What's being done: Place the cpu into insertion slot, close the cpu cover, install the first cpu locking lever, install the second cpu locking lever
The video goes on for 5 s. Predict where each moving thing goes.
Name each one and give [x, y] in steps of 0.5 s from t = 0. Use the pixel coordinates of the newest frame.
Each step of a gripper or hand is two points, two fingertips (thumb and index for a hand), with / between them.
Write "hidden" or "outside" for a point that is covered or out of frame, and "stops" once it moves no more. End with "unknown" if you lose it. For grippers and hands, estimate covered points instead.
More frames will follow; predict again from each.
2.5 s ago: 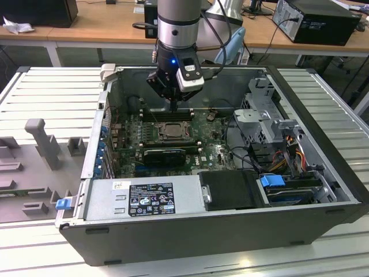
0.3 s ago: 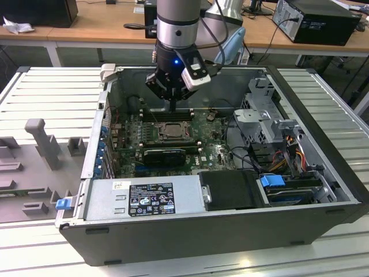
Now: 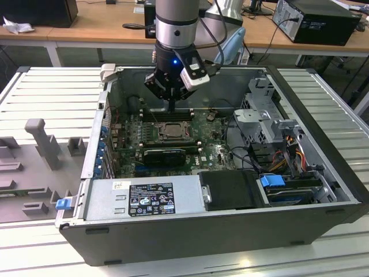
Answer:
human hand on the left: outside outside outside outside outside outside outside outside [28, 40]/[31, 47] [24, 46]/[27, 53] [27, 51]/[29, 59]
gripper: [172, 111]/[172, 111] [170, 111]/[170, 111] [168, 111]/[168, 111] [163, 112]/[163, 112] [158, 113]/[158, 113] [149, 114]/[149, 114] [143, 113]/[143, 113] [143, 111]/[143, 111] [148, 111]/[147, 111] [150, 111]/[150, 111] [151, 111]/[151, 111]

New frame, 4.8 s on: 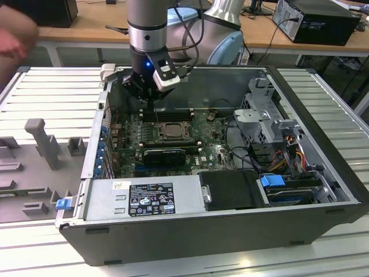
metal CPU locking lever: [157, 115] [157, 115] [157, 115] [158, 115] [159, 115] [163, 116] [166, 117] [169, 118] stops
human hand on the left: [22, 50]/[25, 57] [34, 54]/[35, 62] [45, 58]/[45, 68] [57, 62]/[55, 73] [61, 62]/[59, 73] [56, 57]/[53, 66] [52, 51]/[47, 59] [47, 46]/[42, 52] outside outside outside
gripper: [151, 111]/[151, 111] [152, 111]/[152, 111] [152, 111]/[152, 111] [153, 111]/[153, 111] [158, 111]/[158, 111] [166, 110]/[165, 110] [167, 113]/[166, 113] [170, 114]/[170, 114] [173, 114]/[172, 114] [175, 115]/[174, 115] [175, 116]/[175, 116]

